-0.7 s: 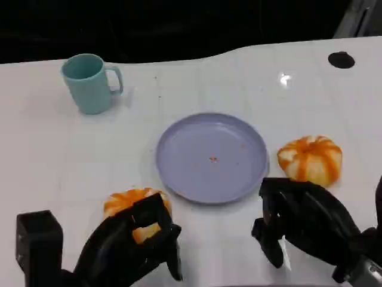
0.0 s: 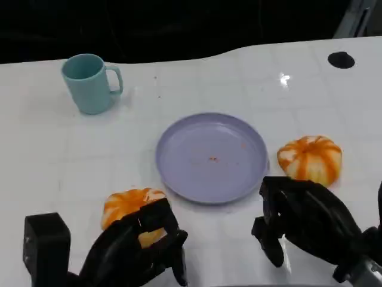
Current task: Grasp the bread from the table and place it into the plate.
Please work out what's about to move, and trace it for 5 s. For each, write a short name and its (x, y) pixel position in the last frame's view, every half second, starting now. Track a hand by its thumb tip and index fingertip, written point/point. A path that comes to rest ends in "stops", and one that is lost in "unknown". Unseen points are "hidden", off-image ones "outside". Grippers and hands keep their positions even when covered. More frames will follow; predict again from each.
orange-striped bread bun: (137, 218) (137, 218) (137, 218) (137, 218) (137, 218) (138, 215) (135, 210) (130, 205) (134, 189) (147, 156) (160, 123)
left robot hand: (184, 285)/(177, 236) (184, 272)/(187, 215) (177, 262)/(189, 193) (154, 256)/(170, 185) (140, 250)/(158, 187) (138, 245)/(155, 191) (140, 237)/(151, 191) (135, 229)/(142, 191) (133, 216)/(141, 179) (140, 186)/(151, 152) (148, 155)/(161, 124)

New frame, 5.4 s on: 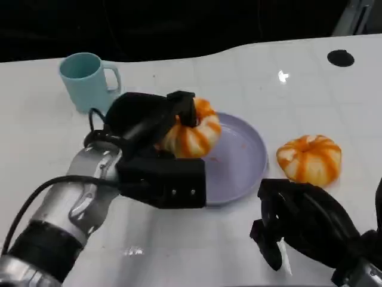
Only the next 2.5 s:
orange-striped bread bun: (188, 128) (192, 140) (220, 168) (217, 173) stops
left robot hand: (173, 157)/(192, 124) (174, 163)/(195, 135) (182, 166)/(205, 126) (188, 169)/(212, 126) (196, 192)/(211, 148) (176, 251)/(183, 215)
right robot hand: (278, 269)/(267, 225) (275, 271)/(264, 227) (271, 276)/(260, 231) (272, 277)/(262, 232) (276, 280)/(265, 234) (279, 284)/(267, 238)

